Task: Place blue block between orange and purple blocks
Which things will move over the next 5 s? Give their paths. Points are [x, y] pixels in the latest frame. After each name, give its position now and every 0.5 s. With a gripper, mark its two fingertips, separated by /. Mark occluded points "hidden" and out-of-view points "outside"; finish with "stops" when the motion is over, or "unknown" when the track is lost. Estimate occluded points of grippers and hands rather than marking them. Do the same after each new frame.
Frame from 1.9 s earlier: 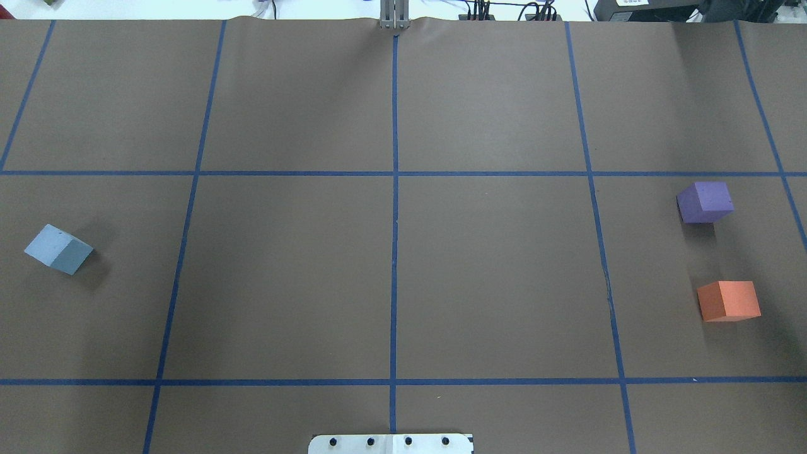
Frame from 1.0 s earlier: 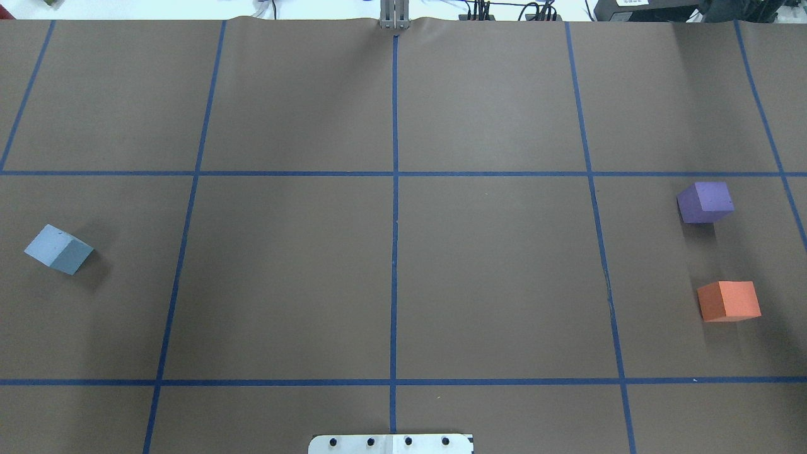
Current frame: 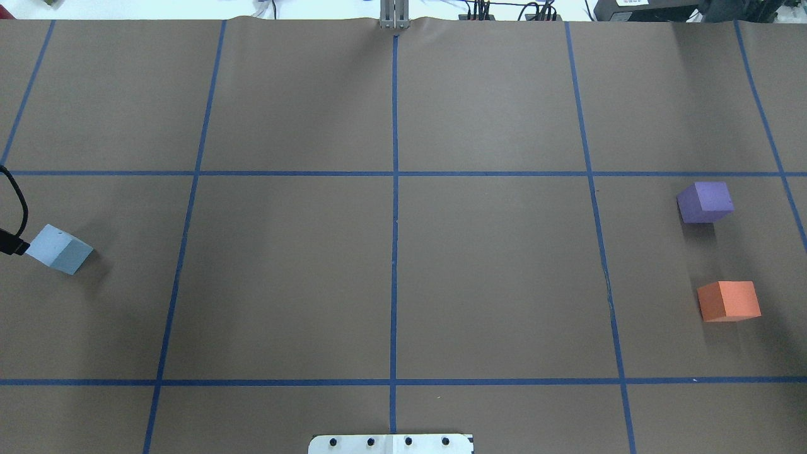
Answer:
light blue block: [59, 250] [60, 249] [64, 248] [68, 246] [68, 246] [68, 246] [68, 246] [69, 247] [103, 240] [236, 226] [381, 233]
robot's left gripper: outside/[24, 249] [22, 240]/[58, 263] [38, 240]/[74, 263] [44, 233]/[78, 258] [37, 225]/[72, 252] [41, 224]/[76, 250] [42, 227]/[78, 251] [54, 241]/[80, 257] [91, 238]/[117, 245] [215, 223]/[242, 222] [370, 236]/[401, 232]

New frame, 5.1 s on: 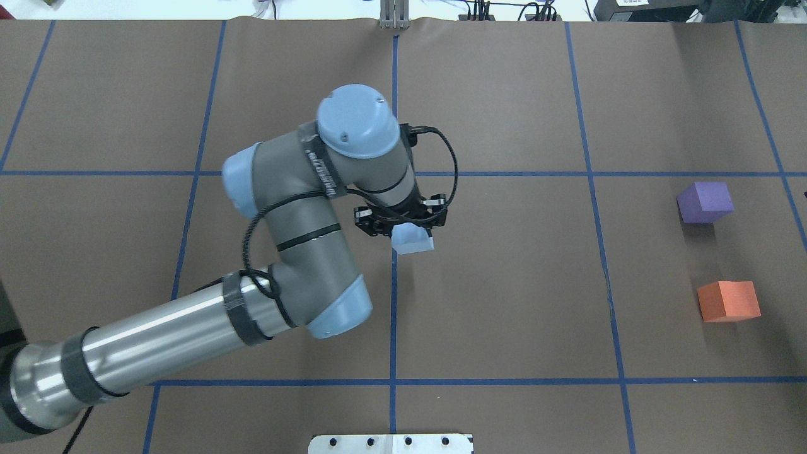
light blue block: [411, 235] [470, 253] [493, 260] stops
robot's left gripper: [398, 236]/[429, 232] [471, 252]/[501, 249] [479, 264]/[509, 263] [474, 244]/[523, 242] [398, 208]/[453, 202] [245, 199]/[300, 201] [181, 198]/[236, 201] stops
robot's right gripper: outside outside [798, 199]/outside [787, 202]/outside [713, 206]/[756, 203] [589, 218]/[633, 220] [496, 261]/[541, 259] [477, 275]/[522, 267] [478, 274]/[522, 262] [473, 269]/[515, 256] [477, 265]/[515, 253]

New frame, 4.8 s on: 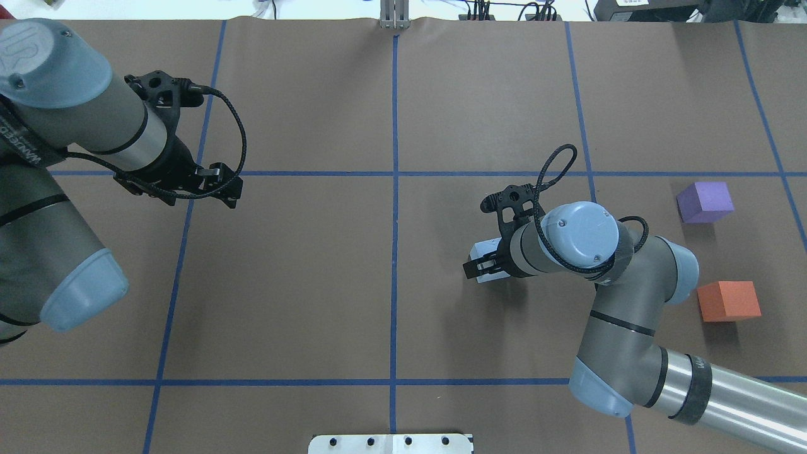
light blue block: [493, 260] [501, 251] [609, 235] [725, 250] [735, 248] [730, 244] [724, 241] [720, 241] [713, 245] stops
robot's left gripper: [177, 199]/[232, 202] [176, 198]/[231, 201] [130, 183]/[184, 190] [31, 159]/[85, 171] outside/[29, 164] outside/[23, 164] stops
robot's right gripper: [476, 267]/[516, 254] [485, 252]/[513, 243] [580, 230]/[609, 223] [704, 247]/[735, 242] [721, 245]/[753, 241] [711, 237]/[743, 235] [706, 235]/[737, 234] [702, 234]/[733, 234] [696, 238]/[726, 239] [689, 238]/[735, 237] [712, 221]/[757, 223]

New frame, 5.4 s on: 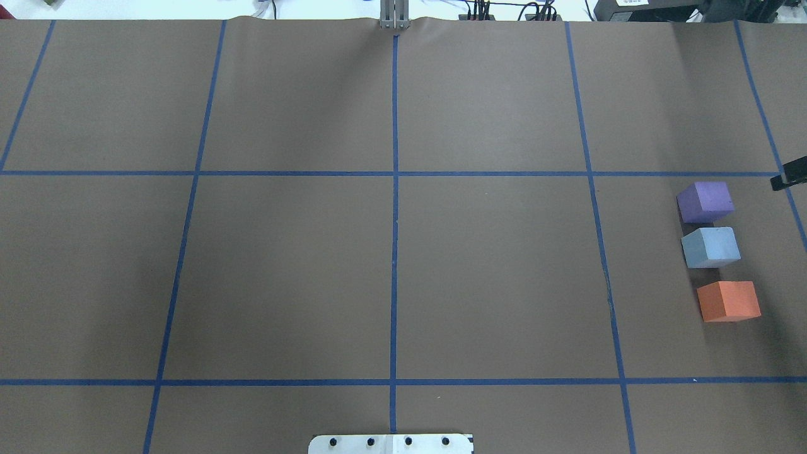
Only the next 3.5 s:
robot's right gripper: [774, 185]/outside outside outside outside outside outside stops

